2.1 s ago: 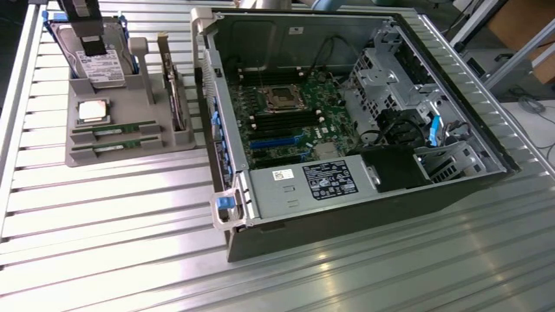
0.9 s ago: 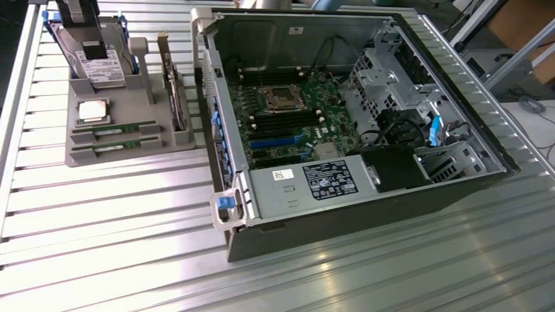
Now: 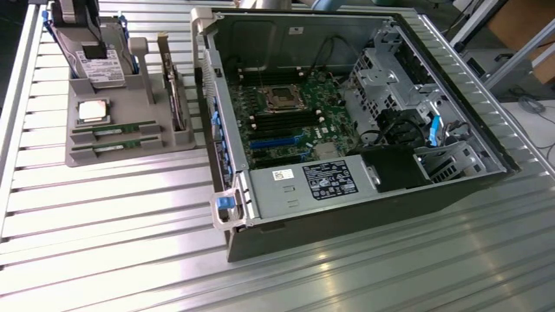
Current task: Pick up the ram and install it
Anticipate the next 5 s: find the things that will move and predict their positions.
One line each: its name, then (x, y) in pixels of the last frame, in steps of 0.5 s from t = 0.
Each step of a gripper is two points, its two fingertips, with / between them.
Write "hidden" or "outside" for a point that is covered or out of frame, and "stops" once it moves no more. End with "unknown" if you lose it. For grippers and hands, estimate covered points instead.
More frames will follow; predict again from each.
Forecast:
gripper: (98, 53)/(98, 53) (99, 53)/(99, 54) (99, 54)/(99, 54) (99, 53)/(99, 54) (101, 46)/(97, 61) (101, 46)/(97, 61) (102, 50)/(98, 64) (104, 54)/(100, 68) (105, 57)/(101, 71) (106, 60)/(102, 74) (107, 62)/(103, 76)

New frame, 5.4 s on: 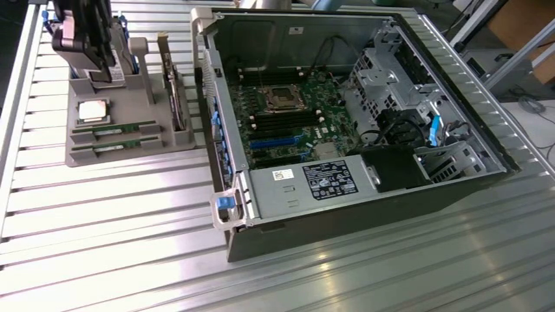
gripper: (107, 64)/(104, 78) (108, 65)/(104, 79) (109, 67)/(105, 81) (109, 69)/(106, 83) (110, 71)/(107, 85) (110, 72)/(107, 86) (111, 73)/(108, 87) (111, 74)/(108, 88) stops

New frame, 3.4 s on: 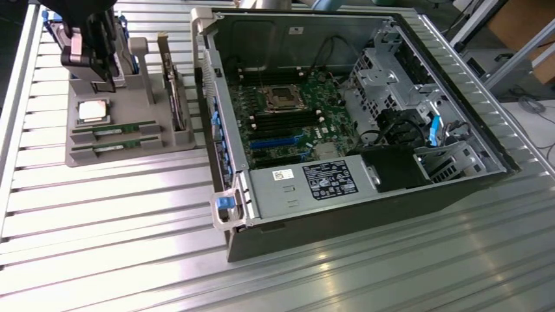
gripper: (111, 74)/(108, 88) (112, 75)/(108, 89) (112, 77)/(109, 90) (113, 78)/(109, 92) (113, 79)/(110, 93) (114, 81)/(111, 95) (115, 84)/(112, 97) (115, 85)/(112, 98) (116, 87)/(113, 100) stops

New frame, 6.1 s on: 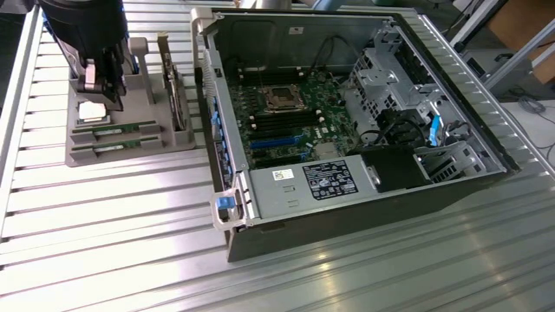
gripper: (118, 94)/(116, 107) (119, 95)/(116, 109) (119, 96)/(117, 110) (120, 98)/(117, 111) (120, 99)/(118, 112) (121, 101)/(119, 114) (122, 103)/(119, 116) (122, 104)/(120, 117) (123, 106)/(120, 119) stops

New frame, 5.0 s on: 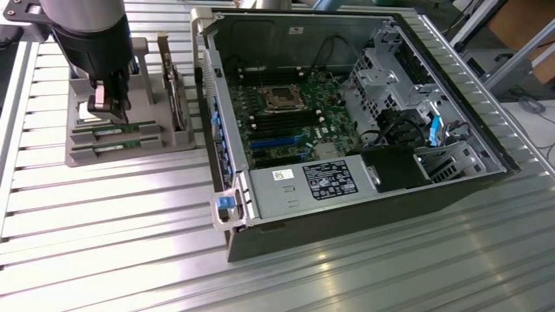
gripper: (124, 109)/(121, 122) (124, 111)/(122, 124) (123, 113)/(123, 126) (124, 116)/(123, 129) (125, 118)/(124, 131) (126, 121)/(125, 134) (124, 124)/(124, 137) (122, 125)/(122, 138) (120, 127)/(121, 140) (119, 129)/(119, 142) (119, 132)/(119, 145)

